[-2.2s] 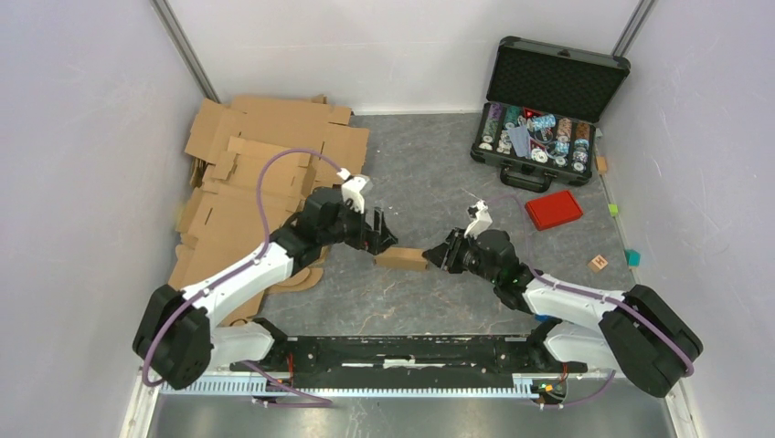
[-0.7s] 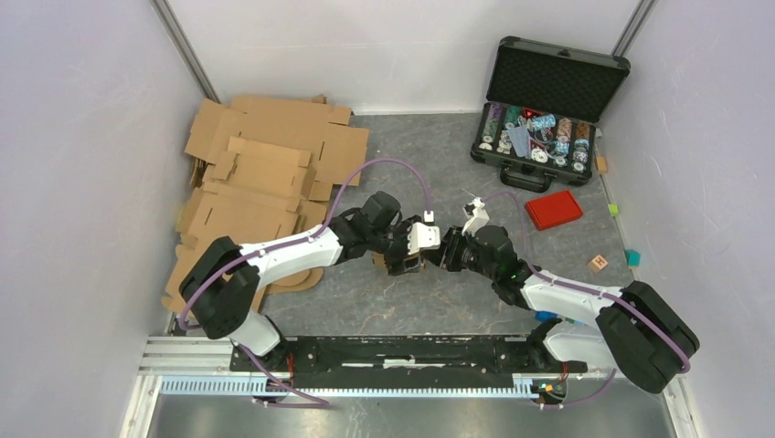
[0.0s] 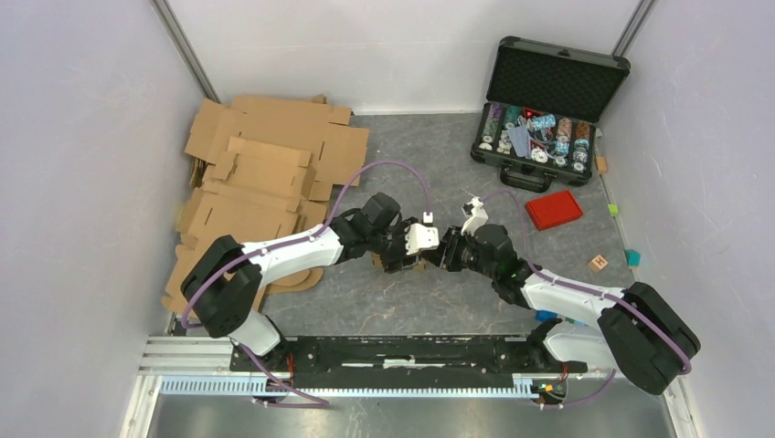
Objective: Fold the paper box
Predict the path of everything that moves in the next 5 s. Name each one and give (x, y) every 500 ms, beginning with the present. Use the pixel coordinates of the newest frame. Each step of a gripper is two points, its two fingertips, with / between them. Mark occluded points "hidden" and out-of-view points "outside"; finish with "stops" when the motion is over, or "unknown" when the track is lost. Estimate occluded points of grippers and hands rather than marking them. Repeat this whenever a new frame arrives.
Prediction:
robot's right gripper: (423, 253)/(427, 253) (421, 253)/(430, 253) (422, 252)/(443, 249) (429, 244)/(451, 241) (427, 238)/(447, 235) (422, 245)/(440, 241) (423, 243)/(441, 239) (433, 237)/(454, 228) (445, 242)/(469, 228) (452, 259)/(472, 238) (442, 261)/(450, 244)

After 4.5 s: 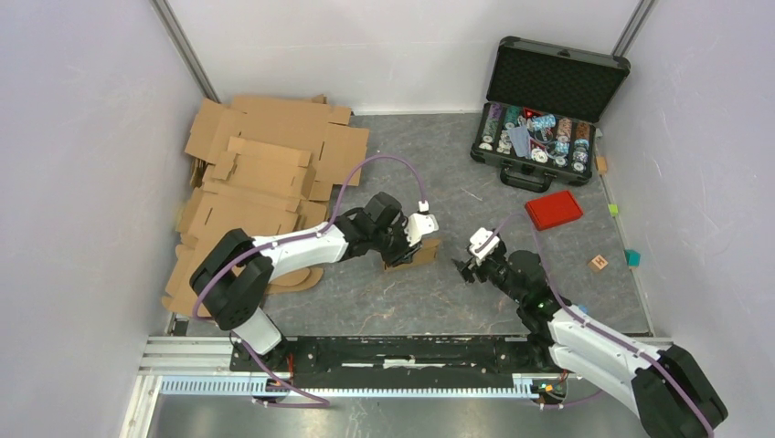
robot's right gripper: (452, 259)/(471, 238) (441, 260)/(449, 244) (439, 255)/(444, 241) (435, 256)/(438, 247) (434, 255)/(435, 251) (437, 253)/(437, 253) (446, 246)/(446, 246) stops

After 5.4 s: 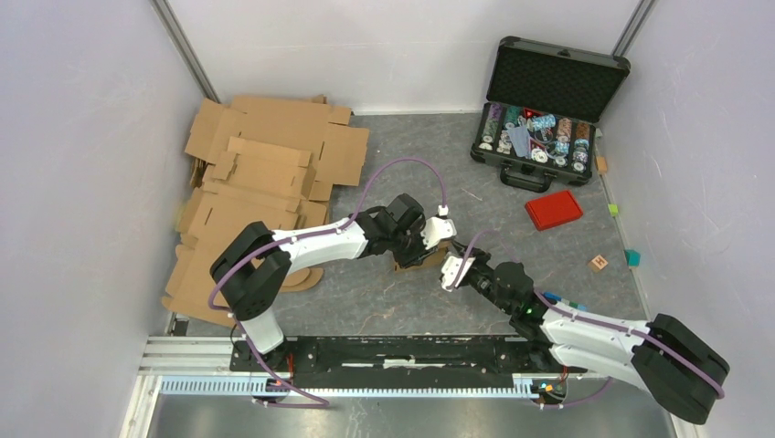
small brown cardboard box: (423, 254) (421, 254) (421, 255) (421, 255) (422, 255) (423, 255) (417, 254) (411, 249) (406, 245) stops
robot's left gripper: (419, 256)/(421, 263) (418, 256)/(420, 263) (418, 256)/(420, 263) (418, 257)/(420, 264) (419, 257)/(421, 264) (419, 257)/(421, 265) (415, 252)/(417, 259) (407, 246)/(410, 253) (404, 245)/(408, 252) (400, 244)/(407, 256) (400, 243)/(409, 259)
robot's right gripper: (445, 249)/(449, 242) (446, 249)/(446, 248) (446, 247)/(447, 245) (449, 243)/(452, 238) (453, 243)/(458, 236) (448, 247)/(451, 241) (441, 238)/(441, 238) (433, 230)/(433, 230) (427, 227)/(427, 227) stops

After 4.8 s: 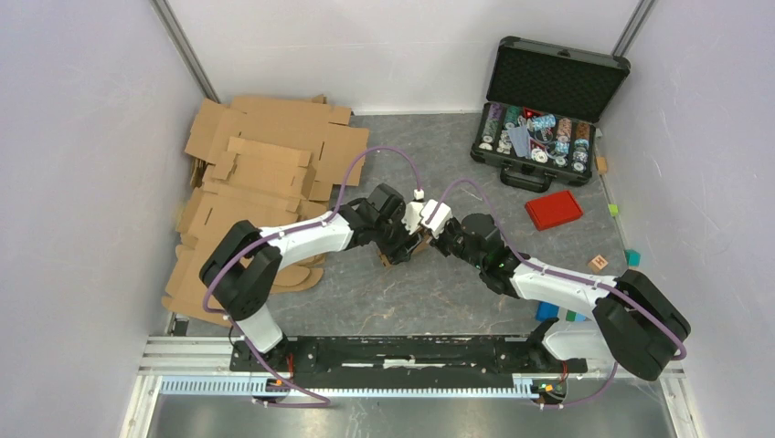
robot's right gripper: (424, 227)/(424, 227) (425, 227)/(425, 227) (426, 229)/(426, 229) (426, 227)/(426, 227) (426, 225)/(427, 223) (429, 223)/(429, 223) (428, 225)/(428, 225) (426, 225)/(426, 225) (430, 224)/(431, 224) (444, 228)/(449, 224) (436, 234)/(446, 224)

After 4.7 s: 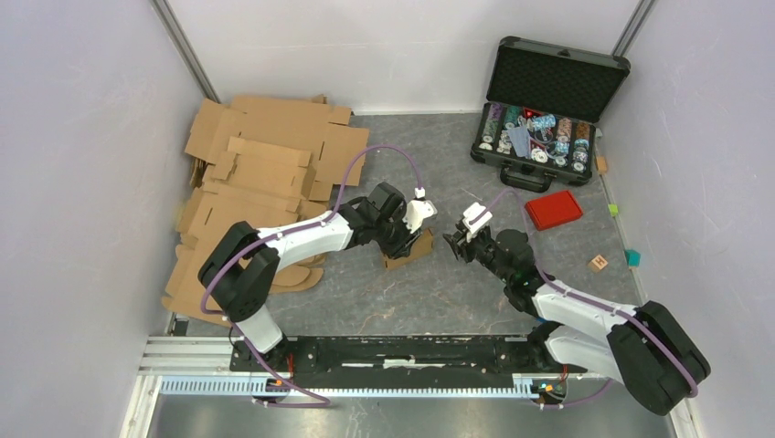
robot's right gripper: (443, 234)/(453, 225) (434, 234)/(442, 225) (426, 230)/(434, 220) (423, 231)/(426, 226) (425, 234)/(430, 228) (429, 231)/(429, 230) stops

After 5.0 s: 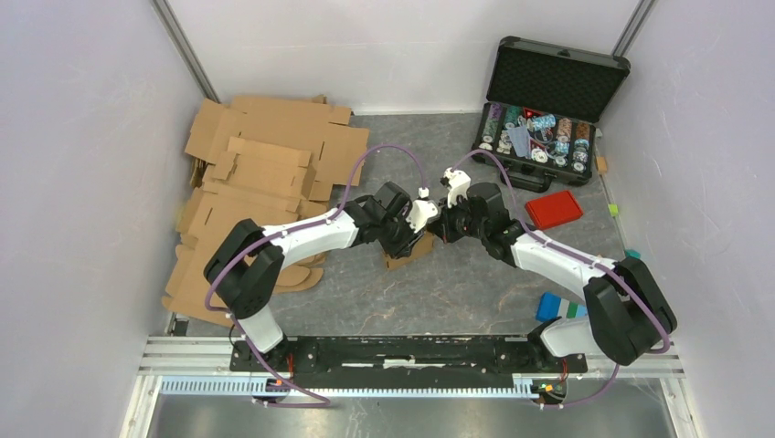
robot's right gripper: (428, 228)/(428, 228) (430, 229)/(430, 229) (431, 231)/(431, 231) (436, 236)/(437, 236) (435, 241)/(438, 239) (439, 231)/(443, 229) (433, 229)/(439, 227) (431, 225)/(437, 223) (431, 225)/(435, 223) (430, 230)/(436, 226) (425, 235)/(435, 231)

